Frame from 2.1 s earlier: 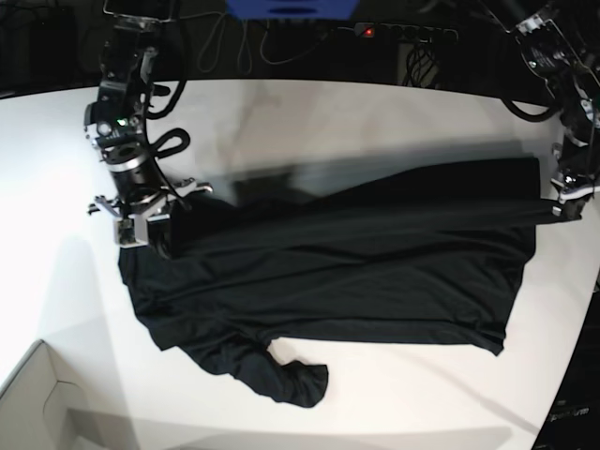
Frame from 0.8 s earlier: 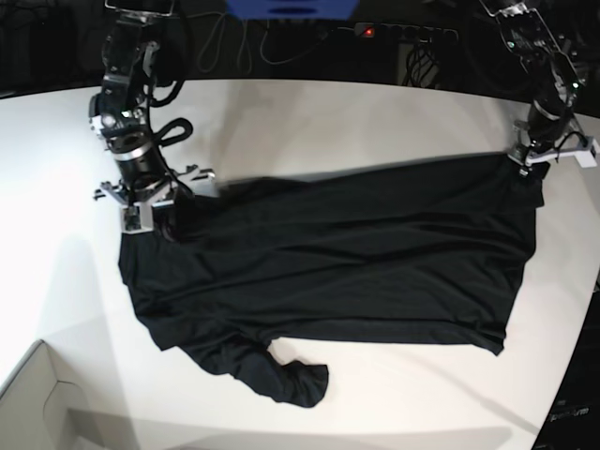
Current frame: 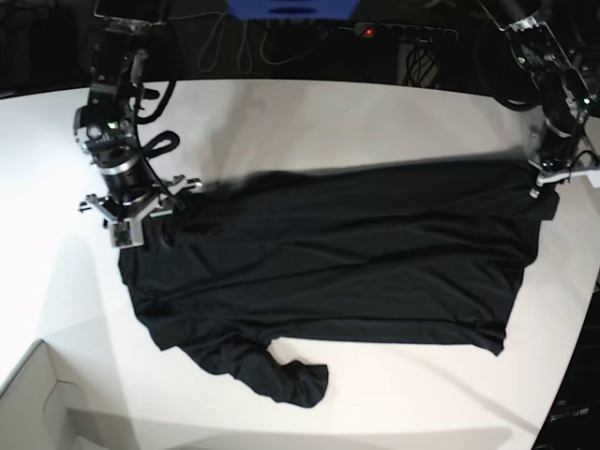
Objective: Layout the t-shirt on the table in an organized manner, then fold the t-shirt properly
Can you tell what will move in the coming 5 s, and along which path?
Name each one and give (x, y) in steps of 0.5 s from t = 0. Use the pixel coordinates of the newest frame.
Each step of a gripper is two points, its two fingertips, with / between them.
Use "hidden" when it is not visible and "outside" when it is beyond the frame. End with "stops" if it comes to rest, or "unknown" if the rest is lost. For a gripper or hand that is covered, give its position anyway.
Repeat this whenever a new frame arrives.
black t-shirt: (332, 267) (329, 266) (326, 264) (326, 264) (326, 264) (327, 262) (329, 254) (329, 249) (326, 251) (323, 255) (322, 254)
robot's left gripper: (543, 189)/(541, 191) (546, 192)/(545, 194) (546, 190)/(545, 192) (546, 190)/(545, 191) (546, 189)/(545, 191) (547, 191)/(545, 193) (574, 189)/(573, 191) (573, 187)/(572, 189) (567, 198)/(566, 200) (566, 191)/(564, 193) (549, 207)/(547, 209)
robot's right gripper: (167, 241)/(147, 243) (237, 174)/(208, 180) (260, 173)/(230, 180) (277, 174)/(244, 183) (279, 179)/(246, 188) (260, 173)/(258, 174) (256, 158)/(254, 159) (269, 156)/(268, 157) (261, 172)/(259, 173) (256, 139)/(254, 140) (256, 139)/(254, 140)

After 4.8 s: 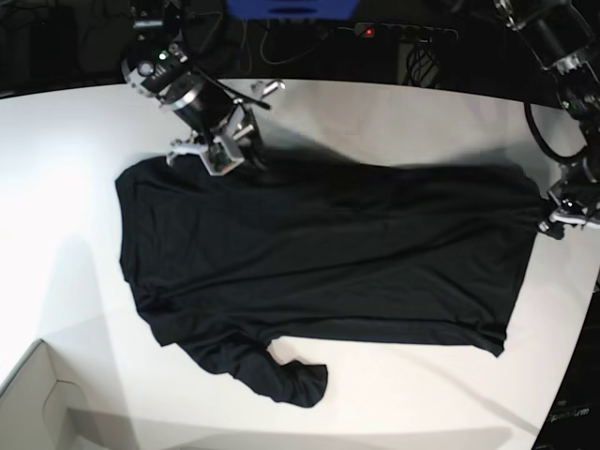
black t-shirt: (322, 257) (323, 249) (325, 243) (328, 238) stops
robot's left gripper: (552, 220)/(550, 221) (556, 215)/(554, 216) (550, 216)/(548, 218) (543, 175)/(541, 176) (544, 147)/(542, 149) stops
robot's right gripper: (265, 163)/(263, 164) (254, 144)/(252, 145) (230, 159)/(228, 160) (232, 121)/(231, 122) (254, 103)/(252, 104) (243, 97)/(225, 108) (292, 94)/(269, 109) (276, 104)/(250, 118) (278, 108)/(252, 123) (286, 122)/(285, 123) (270, 156)/(268, 157)

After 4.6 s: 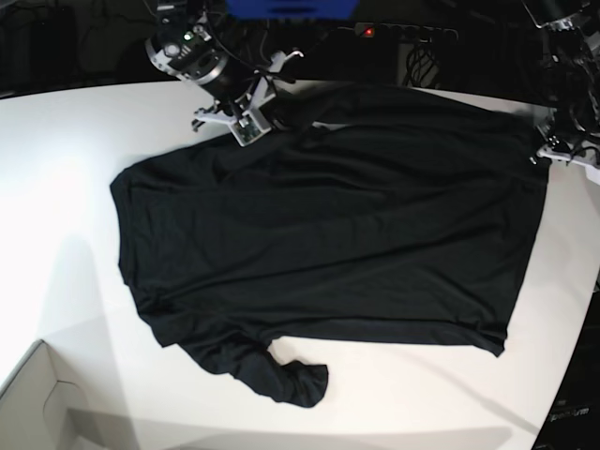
robot's left gripper: (540, 149)/(538, 150) (541, 150)/(539, 151) (541, 151)/(539, 152) (542, 158)/(541, 159) (542, 158)/(540, 159) (542, 161)/(541, 162) (542, 161)/(541, 162) (542, 161)/(541, 162) (543, 161)/(533, 170) (559, 155)/(547, 176) (484, 136)/(465, 152)
robot's right gripper: (284, 124)/(282, 125) (264, 173)/(262, 174) (268, 193)/(266, 194) (276, 179)/(263, 186) (276, 143)/(250, 158) (279, 140)/(257, 152) (265, 130)/(263, 131) (253, 112)/(251, 113) stops

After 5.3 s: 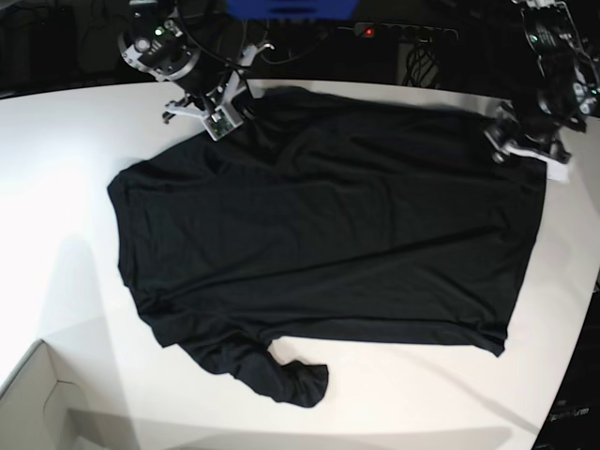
black t-shirt: (327, 233) (327, 233) (327, 233) (327, 232) (327, 232) (329, 229) (330, 225) (330, 224) (332, 227) (332, 238) (328, 247)
robot's left gripper: (495, 148)/(477, 165) (560, 155)/(548, 178) (564, 139)/(552, 163) (548, 140)/(536, 163) (546, 140)/(532, 163) (540, 150)/(539, 151) (555, 146)/(554, 148) (554, 146)/(553, 147) (558, 144)/(557, 146) (572, 180)/(572, 182) (568, 224)/(568, 226)
robot's right gripper: (253, 112)/(251, 113) (253, 110)/(251, 111) (253, 109)/(251, 110) (253, 106)/(251, 107) (253, 106)/(251, 107) (253, 103)/(252, 104) (254, 93)/(252, 94) (253, 84)/(251, 85) (260, 101)/(258, 102) (260, 133)/(258, 135) (256, 184)/(255, 185)

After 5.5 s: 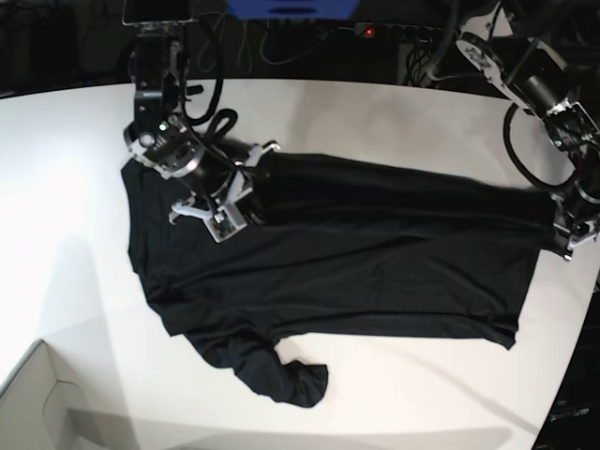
robot's left gripper: (559, 243)/(559, 245) (553, 263)/(553, 265) (554, 270)/(553, 274) (562, 245)/(552, 271) (548, 217)/(539, 243) (554, 214)/(545, 240) (554, 214)/(545, 240) (561, 212)/(552, 237) stops
robot's right gripper: (260, 217)/(259, 218) (257, 222)/(256, 223) (258, 226)/(255, 228) (246, 205)/(223, 219) (231, 181)/(208, 194) (235, 173)/(222, 180) (227, 180)/(226, 181) (217, 208)/(215, 209) (209, 224)/(206, 227) (190, 198)/(161, 212) (196, 162)/(168, 175)

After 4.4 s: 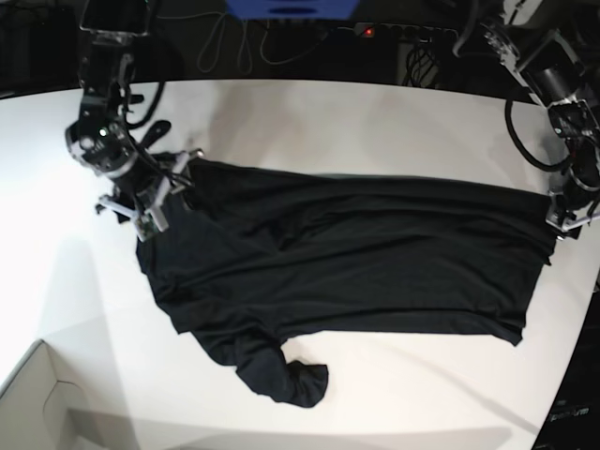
black t-shirt: (328, 260) (327, 258) (326, 258) (325, 255) (323, 240) (322, 227) (322, 227) (322, 226) (322, 225) (325, 217) (328, 207)
robot's left gripper: (563, 211)/(553, 236) (563, 211)/(553, 236) (562, 211)/(553, 235) (553, 215)/(553, 215) (567, 185)/(567, 185) (576, 155)/(576, 155) (579, 153)/(572, 175) (557, 168)/(546, 190) (548, 180)/(548, 181) (563, 161)/(562, 162) (567, 161)/(567, 162)
robot's right gripper: (194, 208)/(166, 222) (194, 165)/(166, 179) (193, 164)/(169, 175) (181, 162)/(176, 164) (158, 151)/(154, 153) (157, 122)/(153, 124) (157, 126)/(153, 128) (157, 126)/(153, 128) (157, 126)/(153, 128) (158, 111)/(154, 113) (159, 103)/(155, 105)

